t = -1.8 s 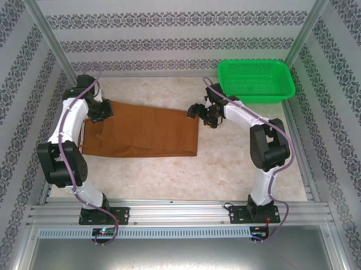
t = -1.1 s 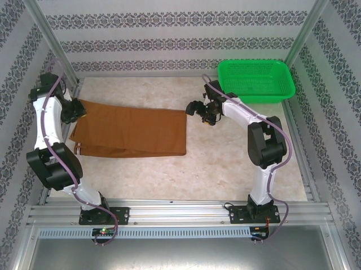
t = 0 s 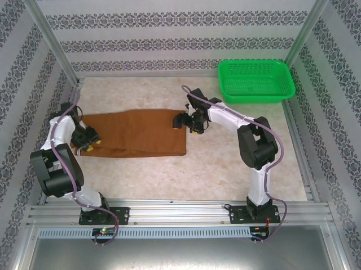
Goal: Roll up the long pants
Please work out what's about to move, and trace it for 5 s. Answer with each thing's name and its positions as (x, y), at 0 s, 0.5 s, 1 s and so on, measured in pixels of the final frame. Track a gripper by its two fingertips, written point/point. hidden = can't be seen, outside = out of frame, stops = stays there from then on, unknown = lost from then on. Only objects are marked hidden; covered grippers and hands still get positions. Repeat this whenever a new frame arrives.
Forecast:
brown long pants: (131, 134) (134, 133) (144, 131) (152, 131) (156, 136) (155, 140) (155, 137) (154, 136) (158, 135) (158, 130) (169, 136)
robot's left gripper: (93, 147)/(98, 143) (99, 156)/(102, 153) (97, 156)/(98, 154) (95, 149)/(95, 149) (118, 117)/(118, 117) (139, 110)/(140, 110) (166, 107)/(166, 107) (135, 97)/(135, 97) (122, 123)/(122, 123) (131, 111)/(131, 111) (161, 107)/(161, 107)
robot's right gripper: (176, 128)/(191, 132) (180, 129)/(185, 130) (199, 128)/(199, 128) (205, 133)/(206, 133) (206, 145)/(207, 145) (195, 162)/(196, 162) (184, 173)/(184, 172) (173, 151)/(191, 145) (190, 138)/(192, 138) (184, 144)/(184, 144) (183, 164)/(184, 164)

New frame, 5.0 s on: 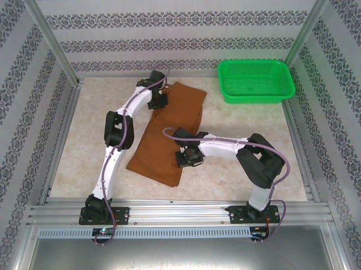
brown long pants: (169, 136) (177, 139) stops
robot's left gripper: (161, 107)/(161, 107) (153, 118)/(153, 118) (144, 110)/(153, 109) (156, 104)/(163, 102) (152, 105)/(160, 103) (154, 105)/(157, 104) (152, 103)/(152, 103) (142, 101)/(148, 99) (141, 105)/(142, 104) (143, 101)/(143, 101) (154, 124)/(155, 124)
robot's right gripper: (183, 164)/(184, 164) (207, 157)/(208, 157) (200, 146)/(208, 146) (200, 146)/(208, 146) (200, 147)/(207, 147) (199, 148)/(206, 148) (199, 148)/(206, 148) (198, 146)/(205, 147) (197, 141)/(217, 139) (201, 142)/(210, 142) (204, 147)/(205, 147)

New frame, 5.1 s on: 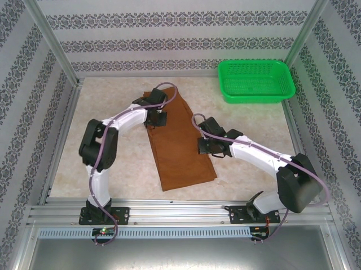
brown long pants: (177, 140) (178, 136) (178, 133) (178, 133) (178, 133) (178, 133) (179, 131) (179, 130) (179, 128) (176, 120) (179, 123)
robot's left gripper: (159, 122)/(159, 122) (168, 114)/(171, 115) (168, 141)/(175, 147) (172, 166)/(176, 175) (175, 174)/(178, 182) (175, 174)/(178, 180) (179, 172)/(183, 181) (179, 169)/(183, 180) (178, 168)/(178, 168) (174, 160)/(174, 160) (184, 161)/(184, 161)
robot's right gripper: (203, 146)/(203, 146) (199, 151)/(205, 150) (208, 146)/(226, 147) (207, 149)/(224, 151) (208, 149)/(225, 152) (210, 148)/(226, 151) (209, 148)/(225, 152) (209, 148)/(225, 151) (209, 147)/(225, 151) (211, 146)/(227, 150) (210, 153)/(224, 161)

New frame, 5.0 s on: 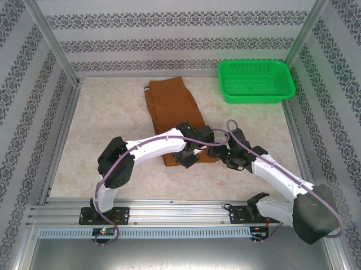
robot's left gripper: (183, 161)/(183, 161) (190, 165)/(190, 165) (178, 162)/(185, 172) (190, 163)/(194, 174) (195, 166)/(195, 166) (189, 165)/(189, 165) (192, 164)/(192, 164) (196, 151)/(196, 151) (188, 149)/(188, 149) (187, 148)/(189, 147) (188, 150)/(194, 158)
robot's right gripper: (211, 152)/(225, 159) (208, 159)/(213, 162) (212, 157)/(214, 158) (212, 157)/(213, 157) (217, 155)/(218, 155) (211, 147)/(224, 156) (216, 138)/(231, 149) (222, 138)/(233, 148) (219, 137)/(221, 139) (206, 134)/(207, 134) (204, 138)/(204, 139)

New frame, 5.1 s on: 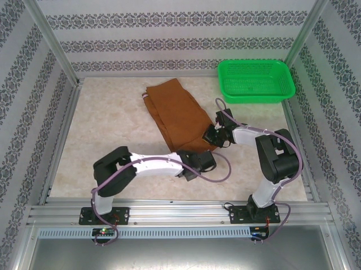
brown long pants: (180, 120) (180, 120) (180, 116) (178, 124) (181, 131) (181, 133) (178, 132) (174, 132) (169, 129) stops
robot's left gripper: (187, 159)/(192, 169) (184, 154)/(187, 165) (182, 153)/(182, 153) (188, 161)/(188, 161) (192, 169)/(193, 169) (195, 159)/(195, 159) (185, 158)/(185, 158) (182, 156)/(182, 156) (168, 138)/(179, 141) (177, 152)/(182, 164) (176, 150)/(180, 162)
robot's right gripper: (203, 139)/(204, 139) (203, 140)/(203, 140) (201, 139)/(201, 139) (201, 140)/(204, 143) (215, 116)/(224, 124) (214, 123)/(223, 131) (211, 135)/(218, 141) (201, 140)/(201, 140) (191, 138)/(191, 138) stops

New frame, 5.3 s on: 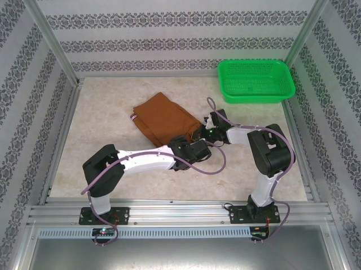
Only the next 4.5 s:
brown long pants: (168, 129) (168, 129) (168, 129) (168, 129) (168, 129) (168, 128) (170, 124) (169, 130) (170, 137) (168, 139)
robot's left gripper: (178, 140)/(183, 152) (167, 144)/(167, 144) (167, 134)/(173, 142) (182, 154)/(185, 166) (179, 150)/(185, 164) (177, 146)/(183, 159) (180, 150)/(180, 150) (179, 153)/(180, 154) (186, 153)/(187, 153) (183, 149)/(183, 148)
robot's right gripper: (192, 139)/(192, 139) (191, 140)/(191, 140) (191, 140)/(191, 140) (191, 140)/(191, 140) (191, 140)/(191, 140) (191, 140)/(191, 140) (192, 135)/(192, 136) (205, 123)/(213, 130) (208, 127)/(217, 133) (200, 130)/(204, 132)

